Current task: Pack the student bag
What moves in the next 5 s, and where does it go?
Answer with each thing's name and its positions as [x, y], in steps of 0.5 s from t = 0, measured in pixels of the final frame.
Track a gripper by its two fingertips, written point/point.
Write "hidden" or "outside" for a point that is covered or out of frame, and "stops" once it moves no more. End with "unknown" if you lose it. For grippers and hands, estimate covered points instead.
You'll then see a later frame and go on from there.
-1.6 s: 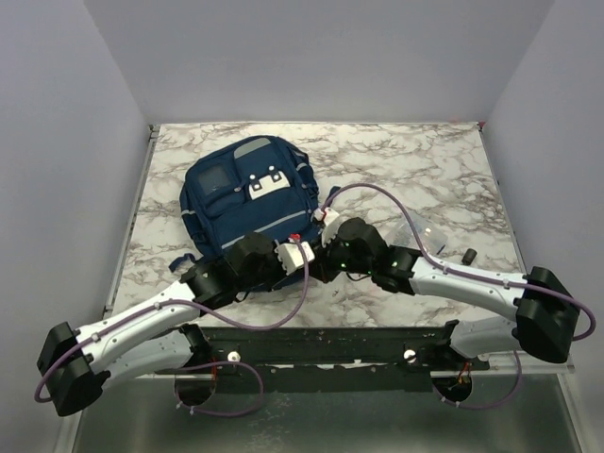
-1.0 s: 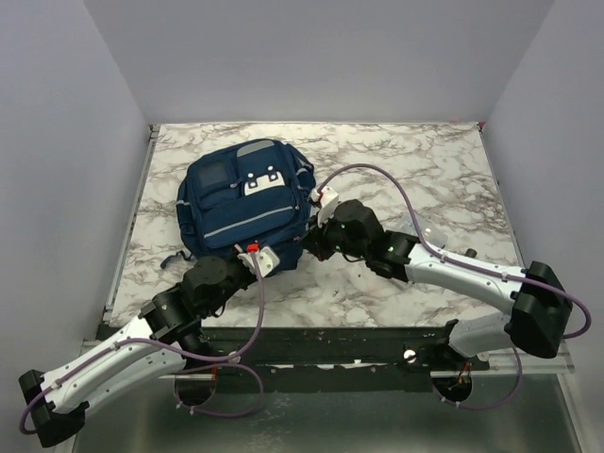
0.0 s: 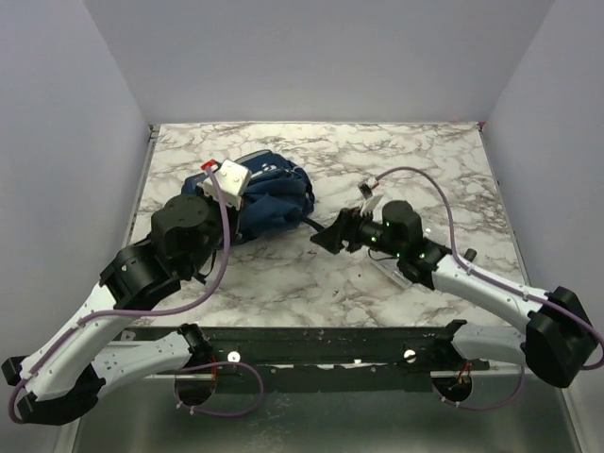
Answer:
navy blue backpack: [247, 197] [251, 205] [257, 211] [269, 215] [273, 216] [277, 219] [277, 218] [275, 216] [272, 222] [266, 221] [263, 221]
robot's left gripper: [242, 195]/[242, 195] [265, 156]/[265, 156] [249, 110]/[249, 110] [250, 157]/[266, 160] [197, 154]/[238, 158] [228, 165]/[259, 167] [253, 168]/[253, 168] [225, 175]/[225, 175] [221, 195]/[222, 195] [216, 198]/[223, 197] [201, 200]/[228, 198]
robot's right gripper: [311, 238]/[328, 233] [264, 222]/[273, 212] [239, 156]/[239, 156] [284, 184]/[284, 184] [301, 174]/[301, 174] [311, 199]/[311, 198] [314, 182]/[314, 182] [309, 146]/[309, 146] [317, 182]/[319, 181] [323, 177]/[332, 170] [328, 176]/[340, 168]

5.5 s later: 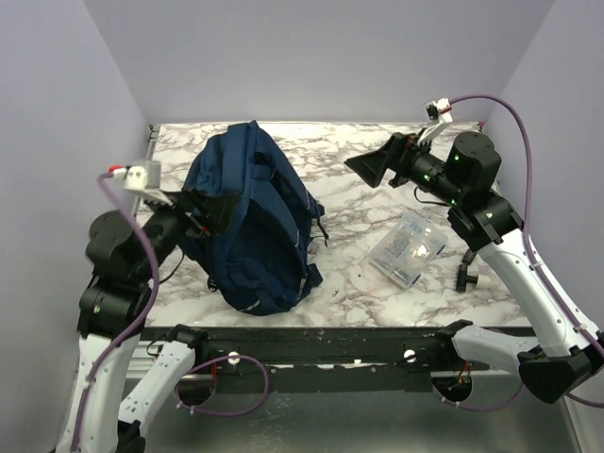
navy blue backpack: [250, 220] [266, 217] [272, 212] [295, 193] [307, 196] [302, 173] [292, 194] [282, 215] [268, 221] [258, 222] [256, 222]
robot's left gripper: [209, 190]/[240, 192] [262, 193]/[279, 199] [264, 191]/[283, 199] [227, 188]/[257, 197] [260, 192]/[278, 193] [244, 151]/[244, 151] [252, 204]/[252, 204] [234, 208]/[253, 210] [206, 209]/[235, 211] [196, 205]/[229, 208] [207, 201]/[236, 204]
robot's right gripper: [348, 160]/[372, 155] [296, 189]/[313, 183] [275, 170]/[275, 170] [319, 162]/[319, 162] [338, 166]/[338, 166] [341, 116]/[341, 116] [340, 184]/[342, 183] [339, 170]/[344, 165] [340, 163]/[346, 157] [345, 158]/[359, 153] [346, 159]/[363, 155]

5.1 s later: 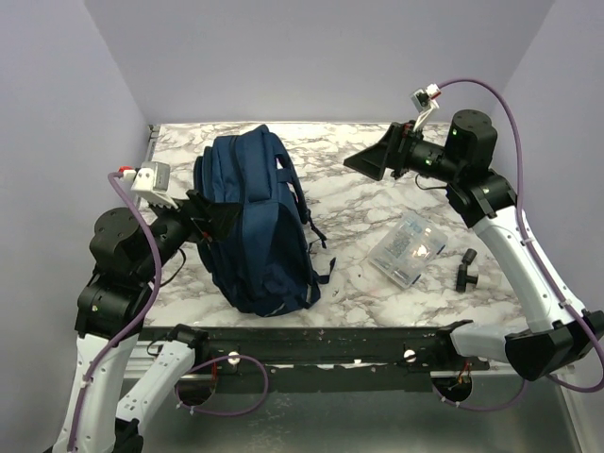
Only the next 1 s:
robot's left gripper: [213, 200]/[240, 203] [190, 190]/[224, 196] [165, 180]/[204, 187]
robot's right gripper: [346, 160]/[363, 155] [353, 155]/[373, 150] [396, 137]/[427, 135]

